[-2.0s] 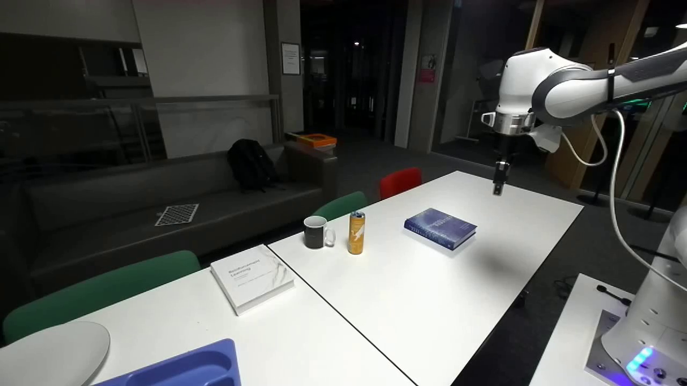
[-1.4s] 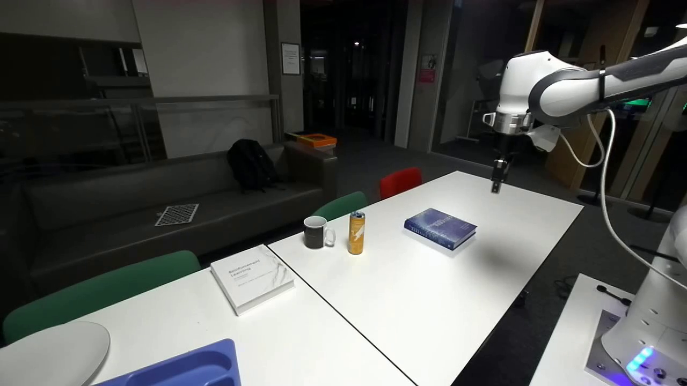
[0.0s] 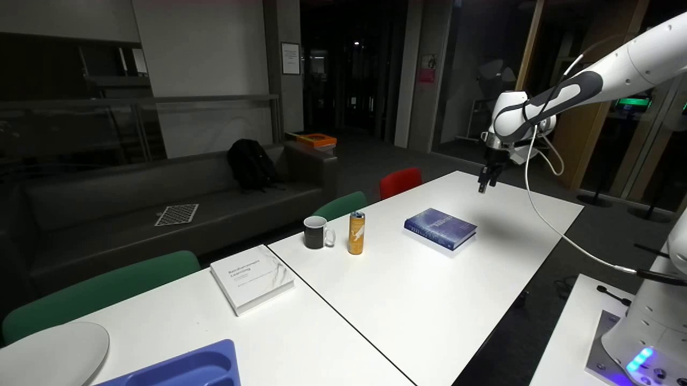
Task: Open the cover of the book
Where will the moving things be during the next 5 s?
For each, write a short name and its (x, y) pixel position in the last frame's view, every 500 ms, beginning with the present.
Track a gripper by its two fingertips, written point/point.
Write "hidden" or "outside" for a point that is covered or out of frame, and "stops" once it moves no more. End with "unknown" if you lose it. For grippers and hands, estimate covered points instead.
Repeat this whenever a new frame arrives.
gripper: (492, 186)/(481, 193) (489, 188)/(479, 195) (485, 195)/(473, 201) (477, 199)/(467, 205) (478, 195)/(469, 201) (477, 201)/(467, 204) (479, 209)/(469, 210) stops

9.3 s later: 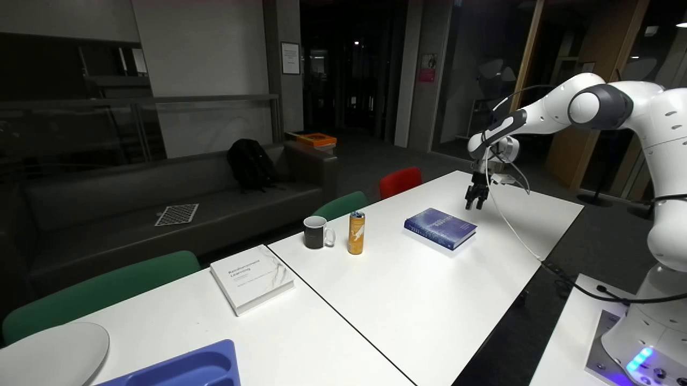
gripper: (479, 209)/(469, 210) (479, 209)/(469, 210) (479, 209)/(469, 210) (479, 209)/(469, 210) (479, 210)/(469, 211) (478, 211)/(468, 212) (473, 210)/(462, 209) (475, 212)/(463, 211) (474, 216)/(463, 215) (470, 220)/(460, 219) (469, 223)/(459, 222)

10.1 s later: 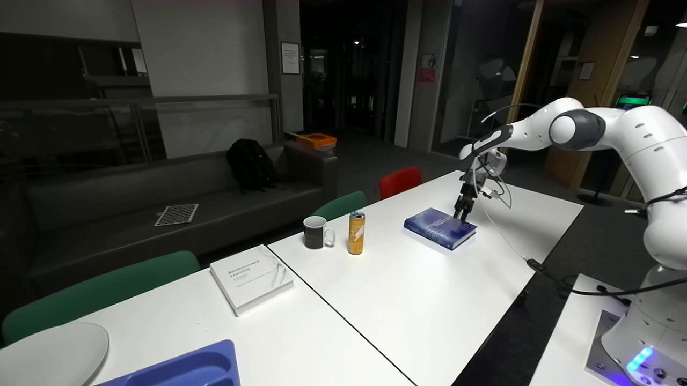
gripper: (463, 221)/(456, 220) (463, 223)/(456, 222) (464, 224)/(456, 222) (466, 223)/(456, 219) (466, 218)/(456, 212) (462, 211)/(452, 204) (460, 207)/(450, 200) (455, 202)/(445, 195) (449, 198)/(439, 190) (440, 194)/(430, 187) (430, 195)/(420, 190)

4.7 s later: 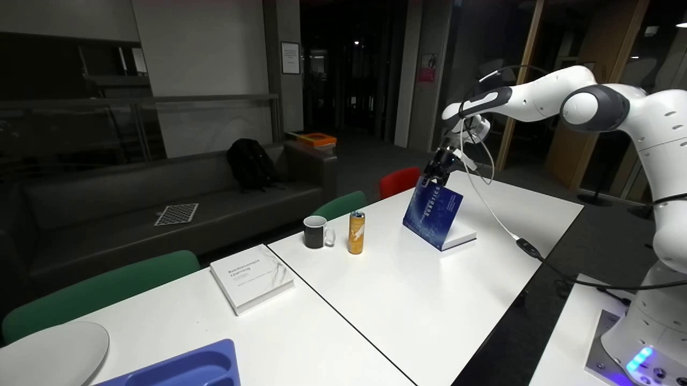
blue hardcover book: (435, 218) (432, 218) (431, 224) (422, 236) stops
gripper: (436, 194)/(425, 188) (427, 196)/(416, 192) (425, 201)/(415, 196) (426, 206)/(415, 202) (433, 200)/(425, 201) (440, 191)/(434, 198) (443, 186)/(438, 193) stops

